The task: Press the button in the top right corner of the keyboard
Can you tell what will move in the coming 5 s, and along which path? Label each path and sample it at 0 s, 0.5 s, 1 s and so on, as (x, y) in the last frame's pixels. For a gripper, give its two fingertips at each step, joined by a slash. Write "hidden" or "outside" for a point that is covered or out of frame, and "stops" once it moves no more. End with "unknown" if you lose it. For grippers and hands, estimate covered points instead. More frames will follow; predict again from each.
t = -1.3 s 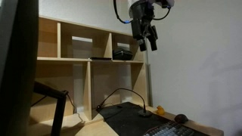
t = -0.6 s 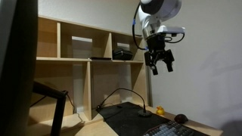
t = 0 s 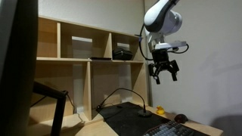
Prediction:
gripper: (174, 81)/(159, 84) (175, 90)/(161, 93) (171, 99)/(156, 100) (170, 105)/(156, 104) (174, 113)/(160, 112) (174, 115)/(161, 112) (174, 117)/(163, 113) (173, 119)/(162, 114) stops

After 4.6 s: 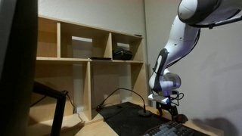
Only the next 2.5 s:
gripper: (173, 120)/(162, 116) (172, 120)/(161, 116) (173, 121)/(162, 116) (172, 121)/(161, 116) (173, 121)/(162, 117) (184, 106)/(172, 103)

